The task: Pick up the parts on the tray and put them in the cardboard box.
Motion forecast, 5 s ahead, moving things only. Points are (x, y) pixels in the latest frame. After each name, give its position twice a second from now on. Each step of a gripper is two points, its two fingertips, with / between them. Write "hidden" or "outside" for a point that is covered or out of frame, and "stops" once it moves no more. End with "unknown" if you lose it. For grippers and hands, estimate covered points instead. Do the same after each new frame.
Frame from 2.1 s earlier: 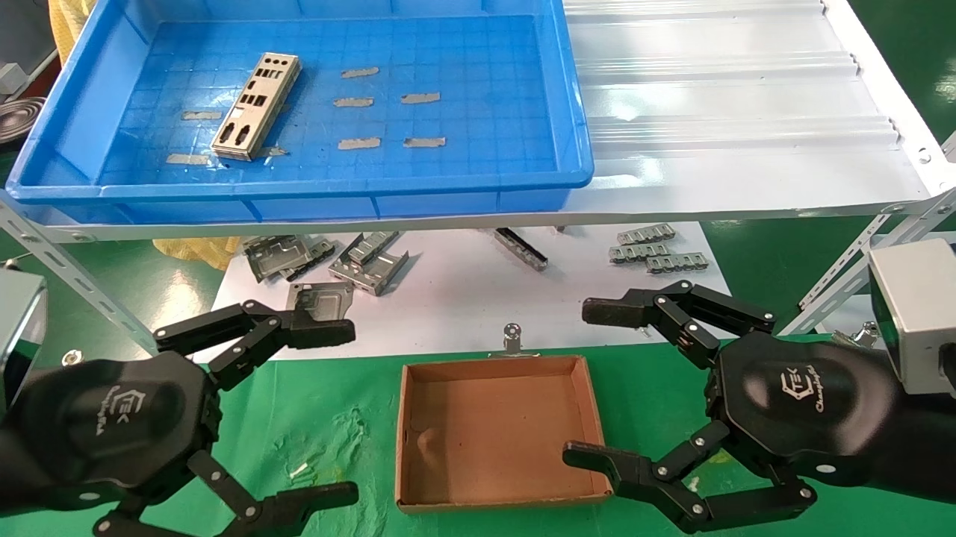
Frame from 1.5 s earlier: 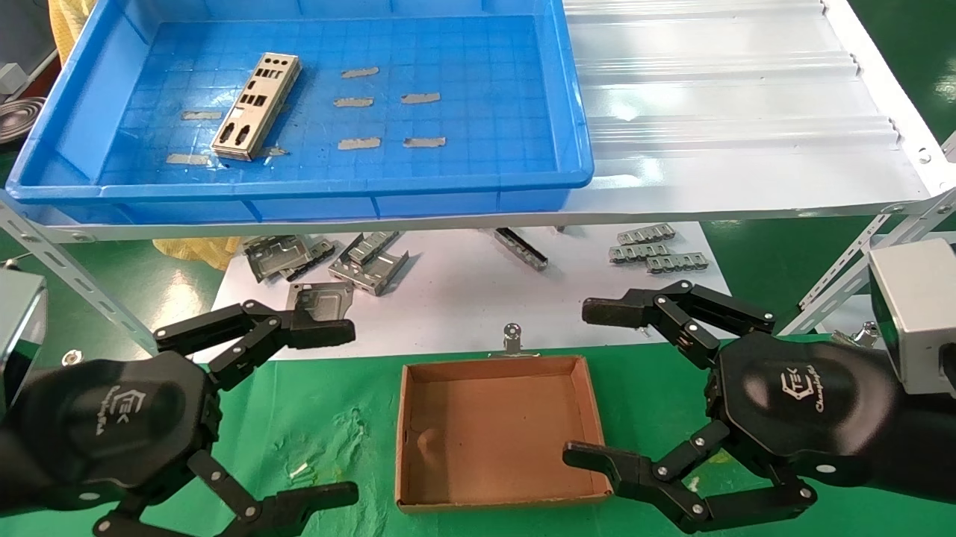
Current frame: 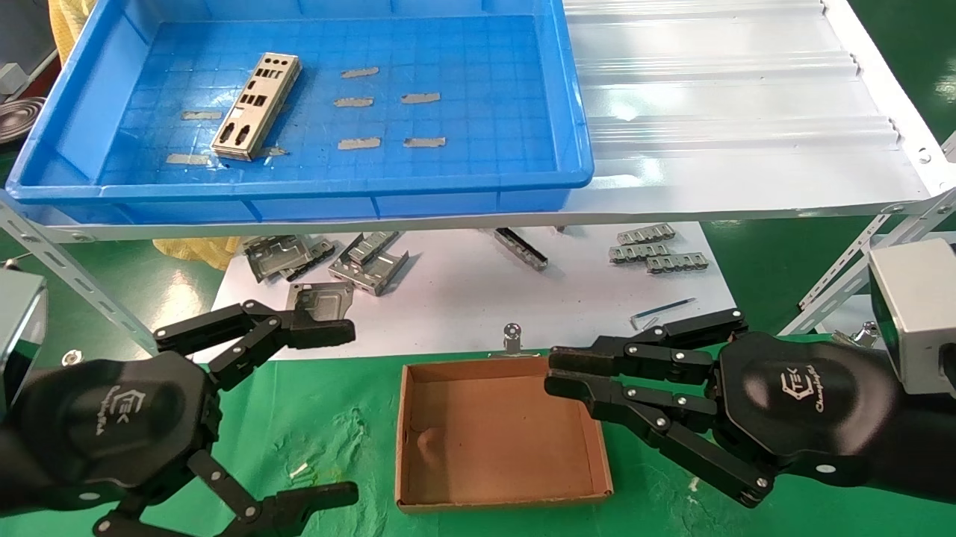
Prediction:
robot's left gripper: (345, 476)/(344, 347) (363, 298)/(342, 210) (350, 98)/(308, 45) (306, 82)/(259, 43) (299, 87)/(250, 56) (302, 90)/(255, 63) (290, 88)/(255, 69) (281, 81)/(260, 70) (279, 86)/(259, 75) (281, 80)/(252, 64) (284, 85)/(246, 64)
robot's right gripper: (549, 389)/(552, 354) (549, 375)/(549, 367) (549, 375)/(549, 368) (549, 375)/(549, 368) (549, 377)/(550, 366) (550, 395)/(554, 349) (559, 429)/(568, 325) (571, 451)/(580, 312) stops

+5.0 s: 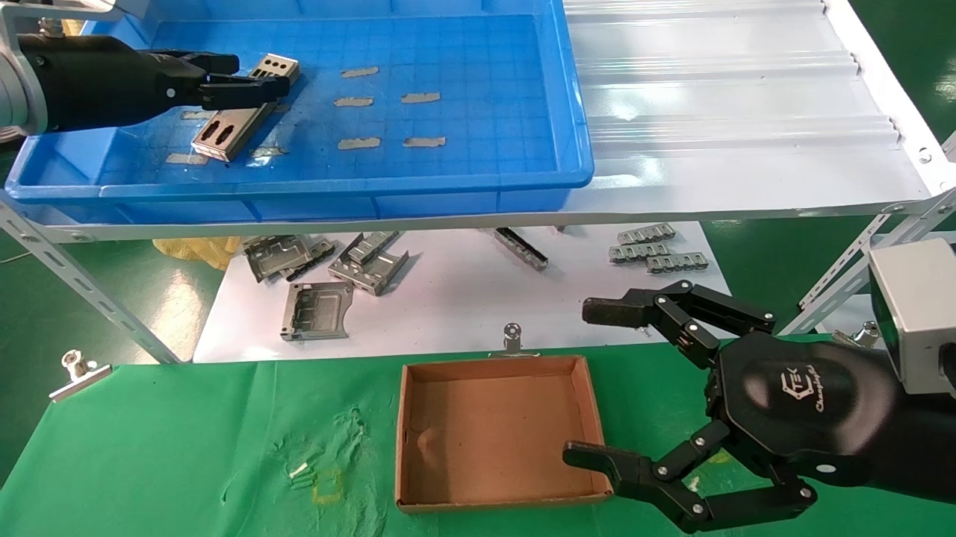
metal I/O shield plate: (245, 104) (245, 104) (249, 107) (249, 107) (257, 110) (257, 110) (257, 110) (256, 110) (249, 101) (240, 84) (253, 78)
robot's left gripper: (284, 85)/(246, 64) (279, 82)/(250, 67) (268, 78)/(257, 72) (267, 75)/(258, 70) (282, 78)/(257, 63) (297, 96)/(256, 68) (298, 98)/(255, 70) (295, 97)/(265, 78) (281, 78)/(262, 67) (274, 69)/(256, 59) (284, 50)/(266, 38)

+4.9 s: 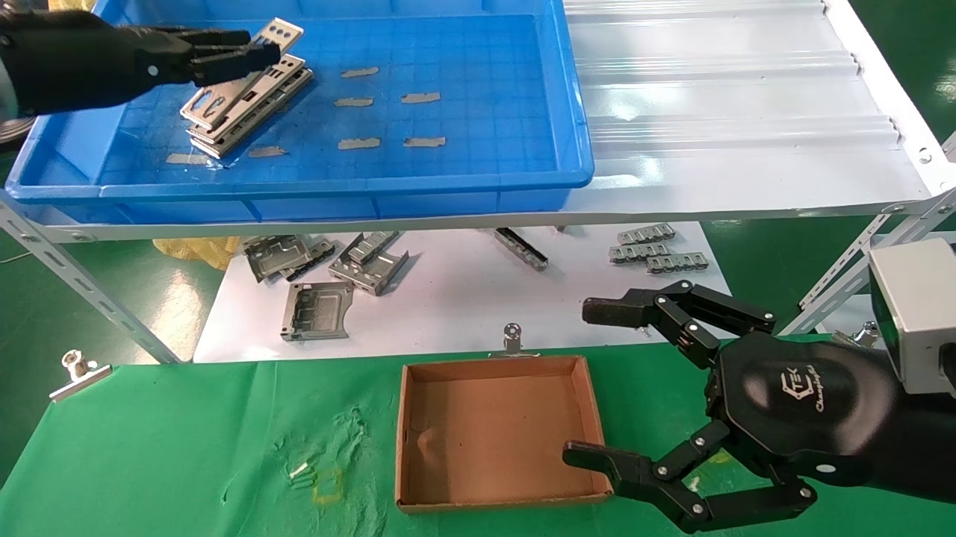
metal I/O shield plate: (242, 73) (296, 98) (423, 376) (471, 401) (499, 421) stops
robot's left gripper: (279, 53)/(261, 42) (341, 93)/(328, 73) (447, 343)/(445, 314) (514, 429)/(512, 403) (525, 426)/(523, 399) (524, 438)/(518, 393) (514, 444)/(503, 377) (490, 426)/(476, 351) (450, 408)/(435, 328) (404, 414)/(392, 320) (356, 461)/(353, 340)

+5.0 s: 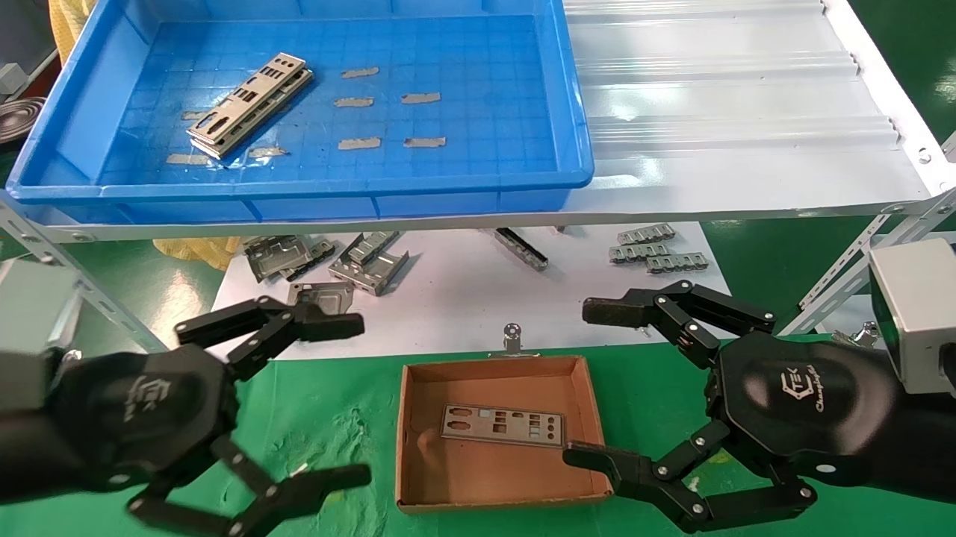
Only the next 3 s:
robot's left gripper: (359, 457)/(355, 338) (340, 491)/(341, 355) (344, 483)/(344, 352) stops

